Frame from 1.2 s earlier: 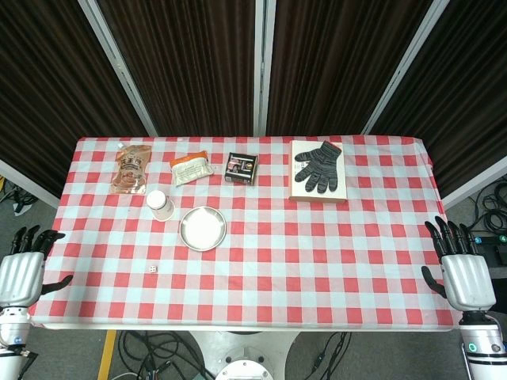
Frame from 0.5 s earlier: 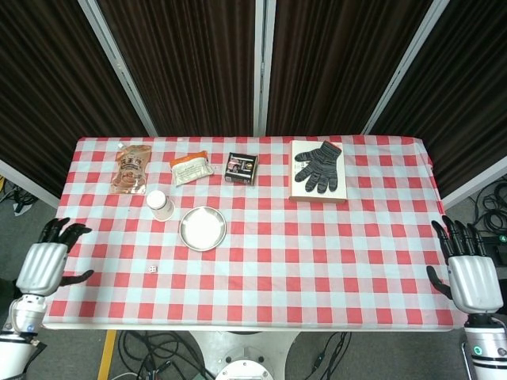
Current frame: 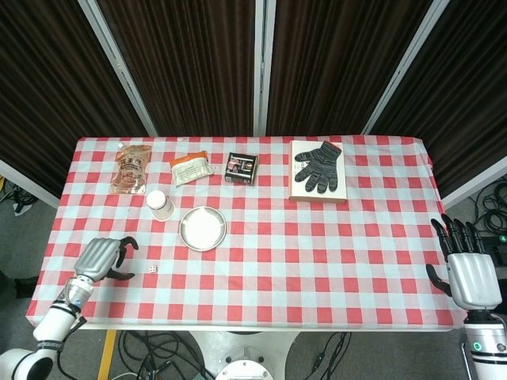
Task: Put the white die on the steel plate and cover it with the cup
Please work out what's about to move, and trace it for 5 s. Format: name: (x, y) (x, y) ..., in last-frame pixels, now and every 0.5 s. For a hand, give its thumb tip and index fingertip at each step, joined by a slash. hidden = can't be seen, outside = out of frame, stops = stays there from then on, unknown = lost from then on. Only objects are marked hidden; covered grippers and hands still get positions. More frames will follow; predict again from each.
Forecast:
white die: (153, 269) (153, 269) (153, 269) (167, 256) (184, 240) (193, 234) stops
white paper cup: (160, 206) (160, 206) (160, 206) (160, 206) (160, 206) (160, 206) (160, 206) (160, 206) (161, 205) (162, 204) (186, 217)
left robot hand: (134, 275)/(137, 248) (146, 276)/(146, 259) (152, 275)/(152, 263) (167, 261)/(168, 251) (184, 244)/(185, 235) (193, 241)/(197, 218) (159, 229)/(159, 199) (148, 222)/(143, 188) (158, 214)/(152, 186) (162, 209)/(155, 188) (184, 223)/(181, 201)

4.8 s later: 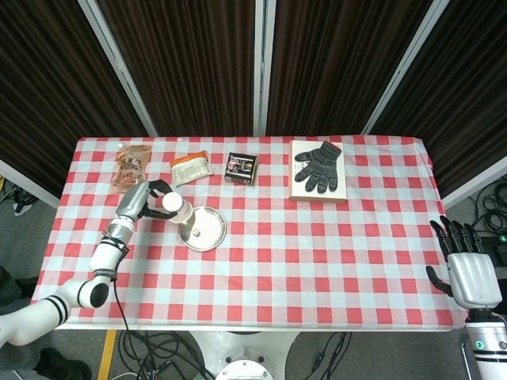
white die: (196, 232) hidden hidden hidden hidden hidden hidden hidden hidden hidden (178, 215)
white paper cup: (177, 208) (199, 230) (189, 220) (199, 228) (198, 227) (193, 221) (185, 215) (186, 219) (184, 215) (163, 205) (146, 206)
round steel plate: (203, 228) (203, 228) (196, 221) (201, 228) (200, 227) (196, 222) (191, 221) (191, 222) (186, 220) stops
left robot hand: (176, 214)/(172, 192) (197, 237)/(195, 215) (189, 226)/(185, 205) (199, 236)/(197, 214) (199, 235)/(197, 213) (193, 229)/(190, 206) (185, 221)/(181, 200) (188, 227)/(185, 205) (185, 222)/(180, 200) (163, 211)/(156, 190) (133, 211)/(123, 183)

